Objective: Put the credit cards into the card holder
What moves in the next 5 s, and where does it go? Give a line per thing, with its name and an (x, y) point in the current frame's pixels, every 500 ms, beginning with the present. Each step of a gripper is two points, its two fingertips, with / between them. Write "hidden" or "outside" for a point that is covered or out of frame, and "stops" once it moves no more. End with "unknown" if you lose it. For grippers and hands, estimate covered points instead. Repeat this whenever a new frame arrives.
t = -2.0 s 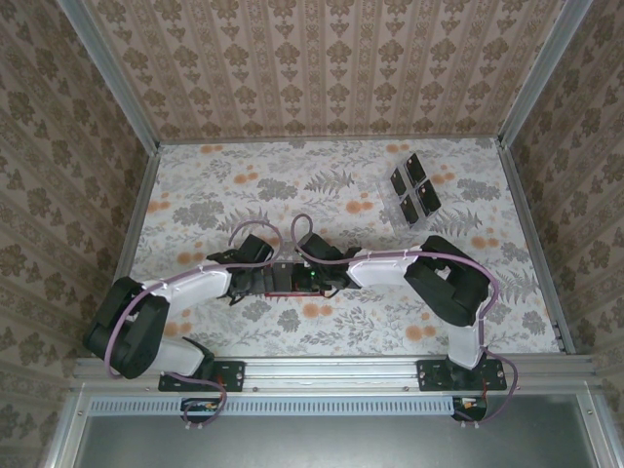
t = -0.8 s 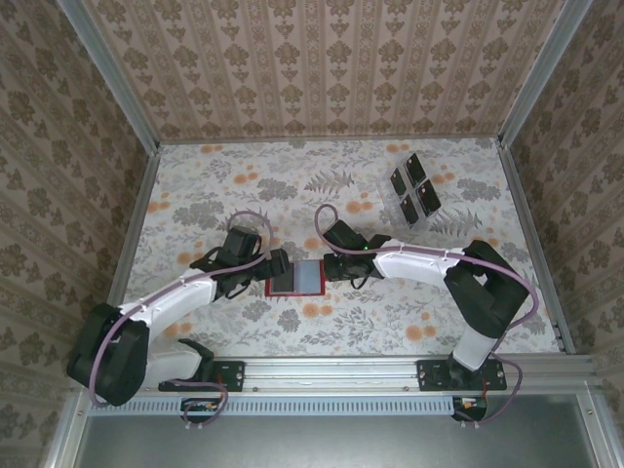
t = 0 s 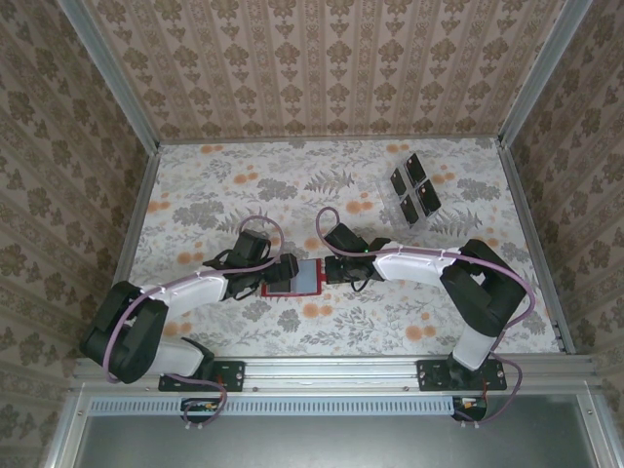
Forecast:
red card holder: (292, 278) (296, 275) (315, 276) (327, 280) (331, 281) stops
robot's left gripper: (263, 273)/(292, 266) (270, 262)/(298, 255) (297, 271)/(325, 267) (312, 259)/(340, 255) (330, 271)/(359, 271) (330, 274)/(360, 273) (317, 276)/(347, 274) (320, 269)/(348, 267) (325, 264)/(353, 263) (280, 245)/(312, 241) (267, 265)/(300, 263)
robot's right gripper: (333, 273)/(333, 273) (331, 271)/(331, 271) (341, 259)/(351, 260) (362, 253)/(376, 256) (371, 253)/(385, 257) (369, 258)/(381, 262) (353, 265)/(357, 266) (348, 268)/(359, 272) (363, 276)/(378, 281) (351, 288)/(367, 292) (352, 270)/(352, 270)

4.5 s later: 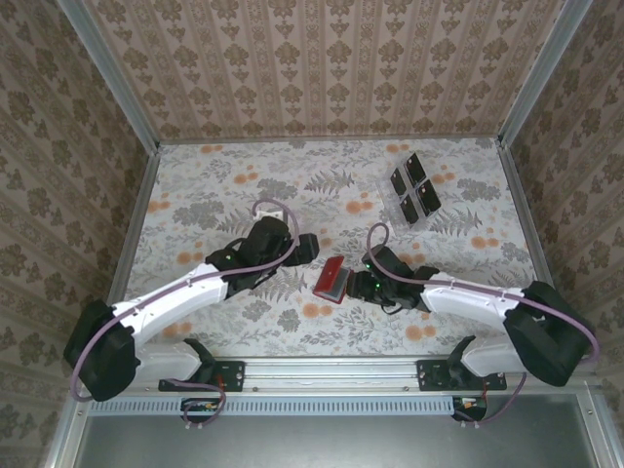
robot's left gripper: (279, 246)/(312, 242) (267, 265)/(300, 263) (277, 274)/(310, 275) (261, 256)/(294, 251) (264, 250)/(297, 247) (280, 255)/(311, 256) (293, 257)/(323, 259) stops
robot's right gripper: (351, 288)/(367, 292) (352, 270)/(352, 270) (351, 257)/(356, 258) (337, 264)/(337, 264) (337, 280)/(337, 280) (332, 281)/(332, 281) (333, 281)/(333, 281) (333, 280)/(333, 280) (354, 256)/(366, 259) (350, 261)/(364, 263) (351, 266)/(357, 266)

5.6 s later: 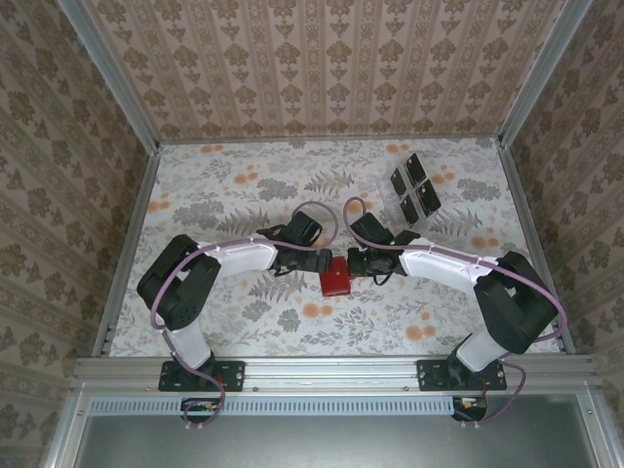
robot's right gripper: (355, 266)/(355, 266) (347, 265)/(347, 265) (338, 270)/(338, 270) (335, 271)/(335, 271) (334, 273)/(334, 273) (334, 275)/(334, 275) (332, 274)/(332, 274) stops

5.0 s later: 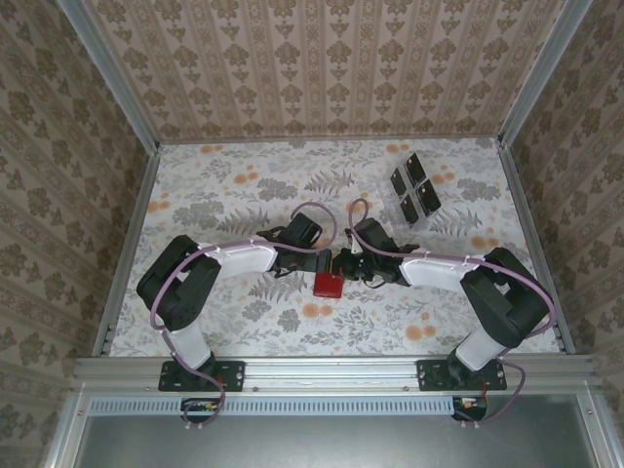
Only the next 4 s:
robot's left gripper: (291, 258)/(322, 261) (291, 258)/(322, 261) (291, 258)/(322, 261) (291, 258)/(322, 261) (288, 256)/(320, 258) (254, 210)/(287, 204) (175, 216)/(214, 209) (180, 235)/(214, 232) (184, 225)/(218, 222)
robot's right gripper: (332, 269)/(332, 269) (331, 274)/(331, 274) (331, 276)/(331, 276) (331, 277)/(331, 277) (325, 270)/(340, 273) (347, 230)/(374, 236) (426, 205)/(461, 218) (440, 219)/(475, 227) (427, 219)/(461, 223)

